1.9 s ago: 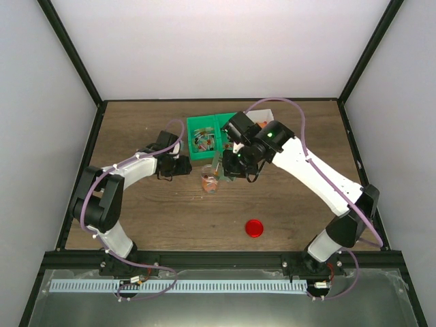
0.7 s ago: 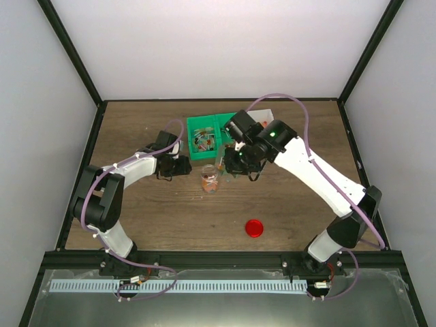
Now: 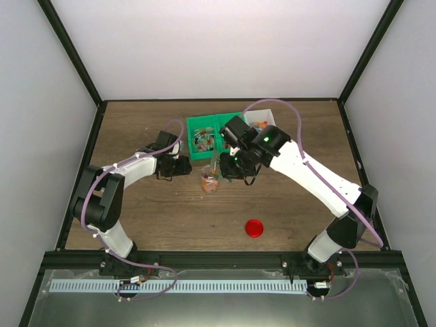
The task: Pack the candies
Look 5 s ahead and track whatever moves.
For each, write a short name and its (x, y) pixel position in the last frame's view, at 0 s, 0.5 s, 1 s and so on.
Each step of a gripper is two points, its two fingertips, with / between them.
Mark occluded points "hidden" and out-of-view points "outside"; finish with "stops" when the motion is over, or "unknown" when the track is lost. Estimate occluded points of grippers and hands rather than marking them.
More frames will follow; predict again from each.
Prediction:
translucent green scoop: (217, 166) (212, 168) (218, 167) (232, 146) (240, 136) (243, 137) (245, 139) (245, 137) (250, 140) (252, 144) (247, 144)
green and white candy bins: (231, 135) (231, 135) (231, 135) (231, 135) (231, 135) (238, 137) (255, 140) (262, 141) stops
robot's left gripper: (180, 171)/(192, 169) (180, 170)/(192, 169) (179, 170)/(191, 169) (178, 151)/(191, 150) (185, 135)/(195, 134) (194, 138)/(197, 138) (214, 140)/(216, 139) (221, 142)/(226, 142) (217, 139)/(228, 138) (209, 117)/(219, 116) (212, 126)/(221, 125)
robot's right gripper: (224, 175)/(226, 175) (219, 175)/(221, 175) (225, 175)/(227, 175) (243, 153)/(245, 154) (248, 147)/(249, 148) (253, 150)/(254, 151) (255, 151)/(256, 152) (254, 146)/(255, 148) (255, 147)/(256, 149) (256, 151)/(256, 153) (251, 151)/(252, 153)

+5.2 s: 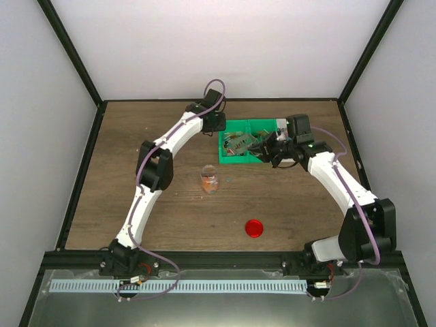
translucent green scoop: (244, 144) (242, 144) (237, 146) (232, 147) (231, 146) (231, 146) (229, 145) (228, 145) (224, 143) (221, 141) (221, 142)
green and white candy bins: (262, 141) (261, 141) (260, 141) (259, 141) (259, 140) (259, 140) (258, 140) (257, 140) (253, 138) stops
robot's left gripper: (213, 126)/(221, 125) (216, 125)/(219, 125) (216, 125)/(218, 125) (215, 126)/(217, 126) (213, 128)/(215, 128) (213, 129)/(215, 128) (212, 128)/(214, 128) (212, 129)/(214, 128) (206, 125)/(208, 125) stops
robot's right gripper: (250, 149)/(250, 151) (249, 149)/(250, 151) (241, 154)/(241, 156) (237, 148)/(238, 150) (236, 148)/(237, 150) (234, 150)/(234, 152) (233, 146)/(233, 148) (232, 150)/(232, 152) (223, 149)/(224, 150) stops

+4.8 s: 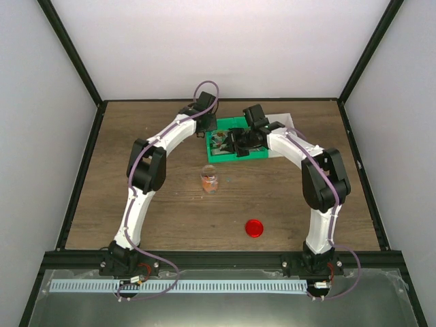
robot's right gripper: (220, 148)/(221, 150) (221, 151)/(222, 153) (220, 150)/(220, 152) (219, 149)/(220, 151) (223, 152)/(224, 154) (228, 149)/(231, 156) (231, 155)/(234, 162) (227, 155)/(231, 164) (222, 156)/(225, 164) (221, 162)/(224, 169) (220, 163)/(223, 169)

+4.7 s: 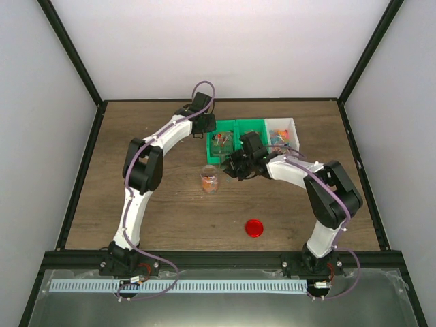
robot's right gripper: (221, 164)/(224, 170) (219, 161)/(221, 167) (218, 161)/(219, 162) (222, 159)/(222, 160) (221, 156)/(221, 158) (221, 160)/(221, 161) (219, 158)/(220, 159) (221, 155)/(222, 156) (219, 147)/(220, 148) (219, 154)/(220, 155) (219, 149)/(219, 150)

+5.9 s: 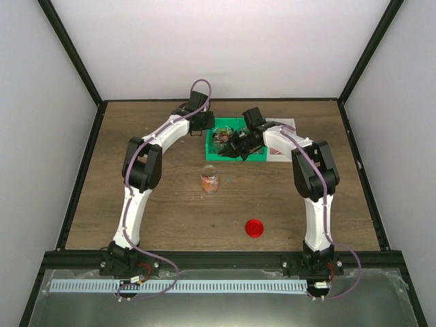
robot's right gripper: (221, 154)/(221, 154) (224, 157)/(224, 158) (226, 157)/(229, 161) (226, 151)/(232, 161) (225, 147)/(230, 160) (219, 149)/(222, 159) (219, 153)/(221, 158) (219, 154)/(219, 156) (219, 156)/(220, 158) (221, 154)/(222, 155) (224, 156)/(224, 157)

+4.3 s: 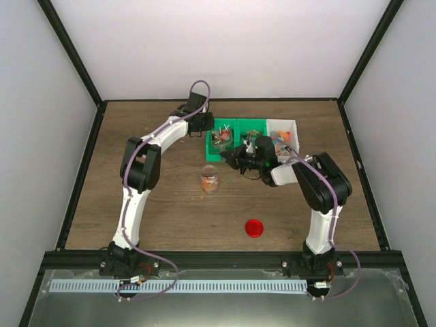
translucent green scoop: (221, 140) (221, 140) (224, 140) (226, 144) (228, 158) (228, 169) (229, 170) (230, 172) (231, 173) (228, 175) (228, 175)
small blue candy: (228, 181) (228, 181) (228, 181) (228, 181) (228, 181) (228, 181) (228, 181) hidden hidden (230, 208) (230, 210)
robot's left gripper: (209, 126)/(211, 125) (207, 128)/(210, 128) (203, 137)/(208, 136) (199, 142)/(207, 140) (196, 146)/(208, 144) stops
robot's right gripper: (220, 154)/(221, 156) (223, 156)/(224, 158) (226, 158)/(226, 159) (231, 165)/(232, 167) (237, 179)/(237, 180) (239, 189)/(239, 191) (236, 191)/(237, 192) (239, 192)/(240, 193) (240, 192)/(242, 193) (236, 193)/(238, 194) (236, 193)/(238, 194)

